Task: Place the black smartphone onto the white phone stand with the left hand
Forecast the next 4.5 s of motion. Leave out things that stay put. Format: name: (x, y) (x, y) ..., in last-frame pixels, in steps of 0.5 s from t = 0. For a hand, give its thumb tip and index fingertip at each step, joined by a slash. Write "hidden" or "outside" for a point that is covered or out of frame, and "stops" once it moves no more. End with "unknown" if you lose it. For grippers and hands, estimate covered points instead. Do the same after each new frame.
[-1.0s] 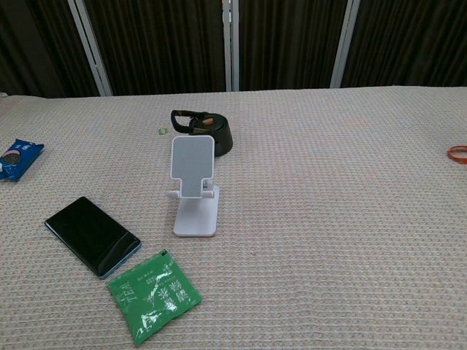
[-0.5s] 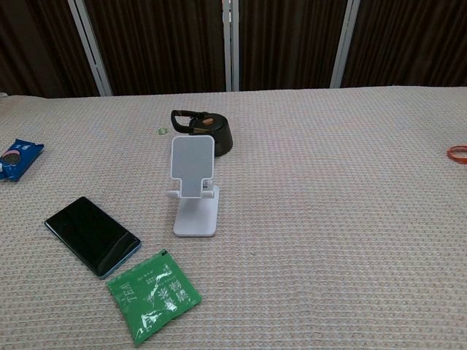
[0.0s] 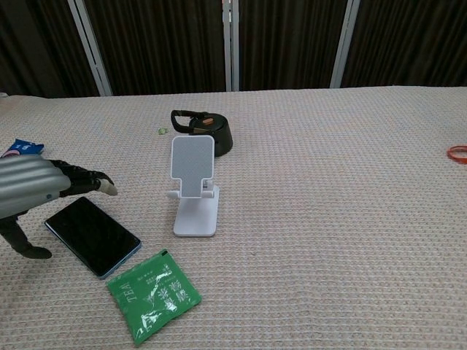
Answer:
black smartphone: (93, 237) (95, 238) (89, 187) (114, 140) (171, 137) (180, 132) (181, 144) stops
left robot hand: (50, 254)/(115, 193) (68, 256)/(115, 216) (66, 208)/(78, 178) (92, 157)/(102, 129) (140, 140)/(150, 124) (151, 132)/(160, 120) (152, 144)/(174, 143) (152, 134)/(217, 126) (147, 112)/(234, 71) outside

